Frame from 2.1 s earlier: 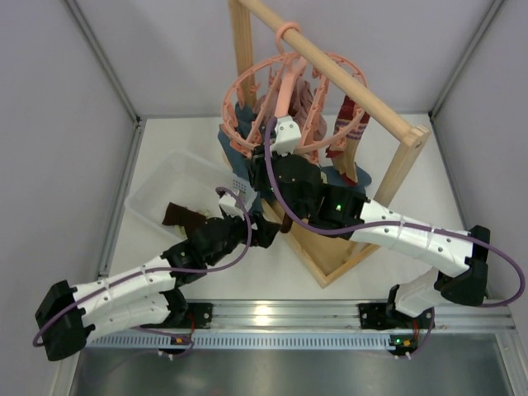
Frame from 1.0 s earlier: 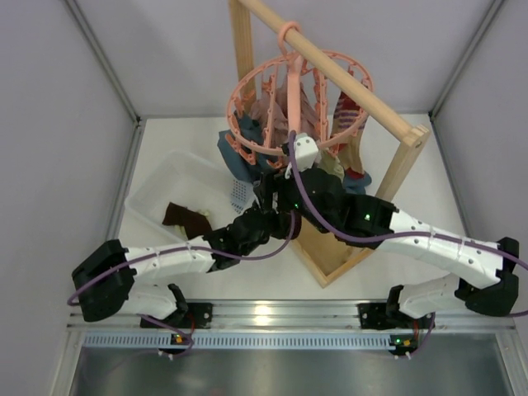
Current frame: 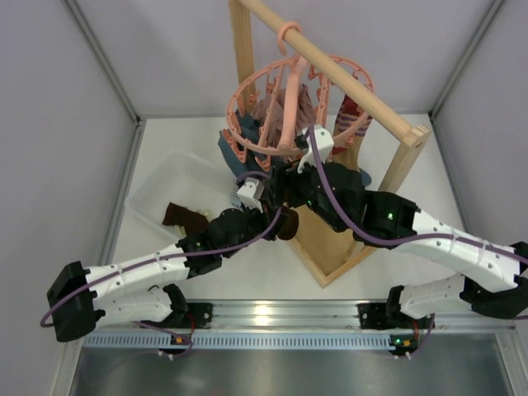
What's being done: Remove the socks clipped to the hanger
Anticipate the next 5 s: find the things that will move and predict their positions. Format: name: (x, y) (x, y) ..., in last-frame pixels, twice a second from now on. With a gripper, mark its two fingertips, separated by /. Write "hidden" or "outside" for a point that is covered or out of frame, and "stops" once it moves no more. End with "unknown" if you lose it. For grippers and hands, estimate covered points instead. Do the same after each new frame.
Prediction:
pink round clip hanger: (299, 98) (299, 98) (300, 98) (300, 98) (300, 97) (298, 97) (297, 96) (297, 95) (297, 95) (294, 93) (289, 89)
brown sock with white stripes: (285, 202) (282, 203) (282, 203) (282, 204) (279, 204) (278, 204) (272, 206) (237, 221) (192, 221) (184, 215) (183, 215)
robot's left gripper: (287, 215)/(287, 215) (287, 218)/(287, 218) (285, 218)/(285, 218) (286, 219)/(286, 219) (284, 217)/(284, 217) (282, 219)/(282, 219) (283, 221)/(283, 221) (237, 203)/(237, 203) (182, 201)/(211, 191) (214, 202)/(232, 197) (263, 203)/(290, 211)
robot's right gripper: (267, 179)/(292, 169) (275, 177)/(300, 166) (308, 159)/(334, 152) (292, 164)/(316, 154) (281, 164)/(305, 155) (285, 159)/(307, 151) (291, 153)/(294, 152) (291, 154)/(295, 153) (290, 155)/(294, 154) (277, 157)/(281, 155) (265, 152)/(269, 151)

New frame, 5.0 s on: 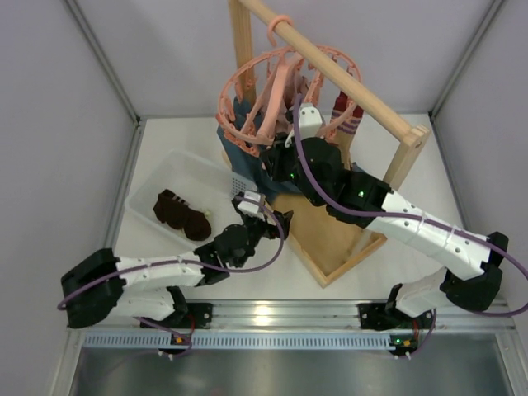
pale yellow sock: hidden hidden hidden hidden hidden hidden (294, 179) (295, 180) (296, 180) (292, 179) (271, 184)
robot's left gripper: (265, 202)/(292, 211) (296, 176)/(324, 189) (298, 182)/(316, 192) (302, 181)/(302, 181) (297, 178)/(297, 178) (295, 180)/(295, 180) (296, 180)/(296, 180) (298, 181)/(298, 181) (298, 182)/(298, 182) (299, 182)/(299, 182) (254, 184)/(254, 184)
robot's right gripper: (265, 152)/(269, 151) (263, 152)/(268, 151) (264, 153)/(268, 152) (262, 154)/(266, 153) (263, 165)/(283, 160) (287, 161)/(308, 156) (288, 152)/(306, 148) (295, 145)/(306, 143) (301, 143)/(311, 142) stops

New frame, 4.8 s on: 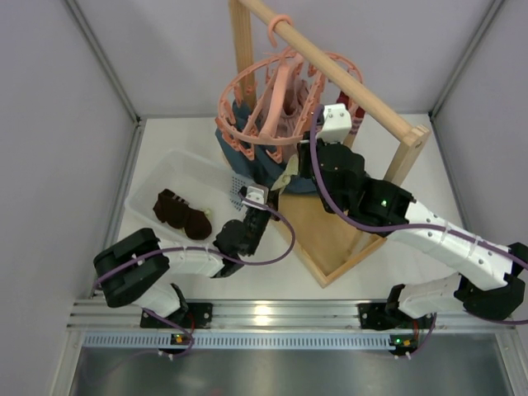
brown sock with white stripes: (183, 215) (183, 215) (183, 214) (183, 213) (184, 211) (184, 211) (183, 211) (175, 227) (157, 256) hidden hidden
dark brown sock: (186, 220) (186, 220) (186, 220) (187, 218) (187, 215) (187, 215) (186, 215) (174, 230) (152, 255) (149, 262) (149, 264)
pale yellow sock: (284, 179) (244, 194) (223, 200) (215, 199) (214, 197) (213, 196) (212, 196) (202, 207) (180, 227) (175, 230) (177, 230)
beige and red striped sock: (347, 133) (346, 132) (344, 133) (341, 135) (338, 141) (342, 134) stops
white plastic basket: (191, 202) (191, 202) (191, 201) (190, 200) (190, 198) (190, 198) (188, 197) (181, 209) (163, 235) (159, 241) (159, 242)
dusty pink cloth: (285, 115) (286, 114) (287, 113) (289, 112) (297, 113) (289, 115) stops
robot's left gripper: (279, 183)/(279, 183) (198, 192)/(205, 189) (184, 191)/(211, 175) (245, 186)/(269, 187) (252, 187)/(275, 189) (234, 184)/(261, 178) (232, 197)/(259, 191) (234, 200)/(239, 199) (217, 213)/(222, 211) (199, 214)/(222, 203) (217, 204)/(240, 194)
robot's right gripper: (303, 142)/(308, 142) (300, 145)/(306, 144) (300, 145)/(305, 144) (283, 147)/(288, 146) (256, 157)/(272, 152) (271, 182)/(296, 171) (281, 202)/(305, 190) (285, 207)/(308, 195) (285, 207)/(307, 195) (278, 215)/(300, 201) (279, 207)/(301, 185)

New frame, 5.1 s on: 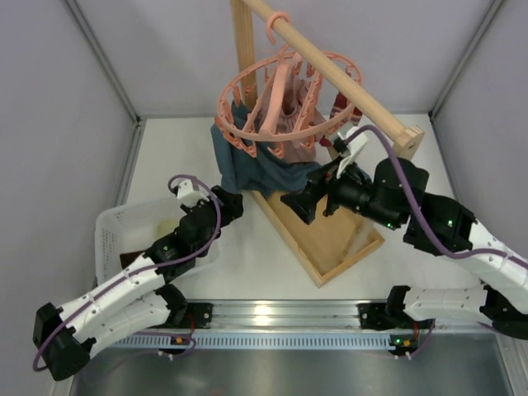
pink round clip hanger: (289, 88) (289, 88) (279, 79) stops
beige and red striped sock: (342, 134) (342, 134) (332, 132) (333, 134) (332, 131) (331, 129) (335, 131) (331, 129) stops
robot's left gripper: (219, 205)/(239, 195) (233, 192)/(250, 186) (225, 189)/(244, 184) (231, 191)/(250, 188) (252, 193)/(269, 193) (293, 196)/(312, 202) (297, 203)/(315, 209) (296, 207)/(314, 212) (293, 209)/(308, 214) (301, 184)/(318, 193) (311, 165)/(327, 177)
robot's right gripper: (282, 196)/(306, 174) (278, 157)/(311, 142) (229, 148)/(259, 129) (213, 192)/(236, 163) (284, 194)/(311, 170) (316, 205)/(325, 162) (405, 60)/(454, 36) (464, 14)/(525, 33) (446, 79)/(478, 98) (383, 127)/(401, 139) (344, 121)/(363, 125)

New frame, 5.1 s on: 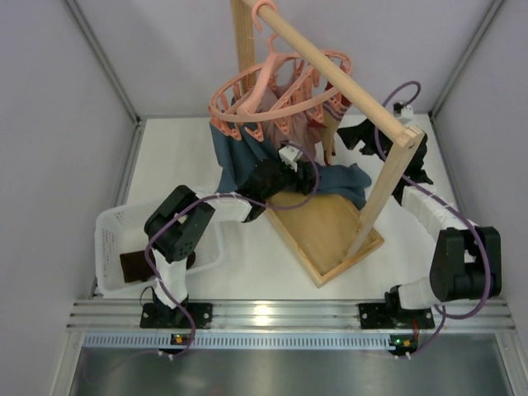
beige and red striped sock: (332, 127) (332, 129) (333, 132) (333, 136) (331, 135) (330, 136) (328, 137) (327, 139) stops
robot's left gripper: (306, 165)/(322, 176) (301, 165)/(317, 176) (302, 162)/(318, 172) (308, 163)/(323, 175) (319, 157)/(327, 171) (329, 169)/(329, 169) (328, 172)/(328, 172) (328, 174)/(328, 174) stops
robot's right gripper: (339, 130)/(356, 132) (330, 145)/(344, 143) (322, 152)/(332, 149) (322, 147)/(323, 147) (320, 146)/(320, 146) (315, 148)/(316, 147) (332, 137)/(343, 135) (344, 101)/(358, 97) (335, 82)/(348, 74) (337, 85)/(356, 77) (347, 94)/(369, 88)

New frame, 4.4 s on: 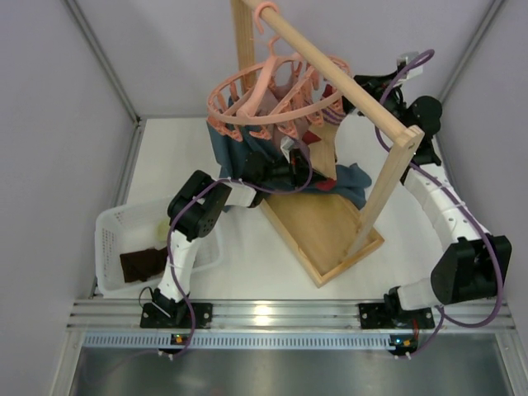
beige and red striped sock: (324, 140) (325, 141) (326, 142) (326, 142) (325, 147) (323, 162) (304, 170) (240, 197) (189, 226) (188, 238) (184, 237)
robot's left gripper: (327, 177)/(327, 177) (327, 177)/(327, 177) (326, 178)/(326, 178) (326, 178)/(326, 178) (326, 179)/(326, 179) (326, 179)/(326, 179) (312, 171)/(312, 171) (227, 165)/(227, 165) (186, 197)/(190, 195) (187, 204)/(214, 192) (264, 180)/(290, 181)
robot's right gripper: (335, 85)/(353, 77) (347, 94)/(369, 88) (339, 100)/(359, 91) (331, 97)/(348, 88) (333, 91)/(342, 85) (335, 88)/(337, 87) (337, 86)/(339, 85) (334, 88)/(337, 86) (334, 88)/(336, 86) (333, 89)/(335, 87) (327, 97)/(338, 92)

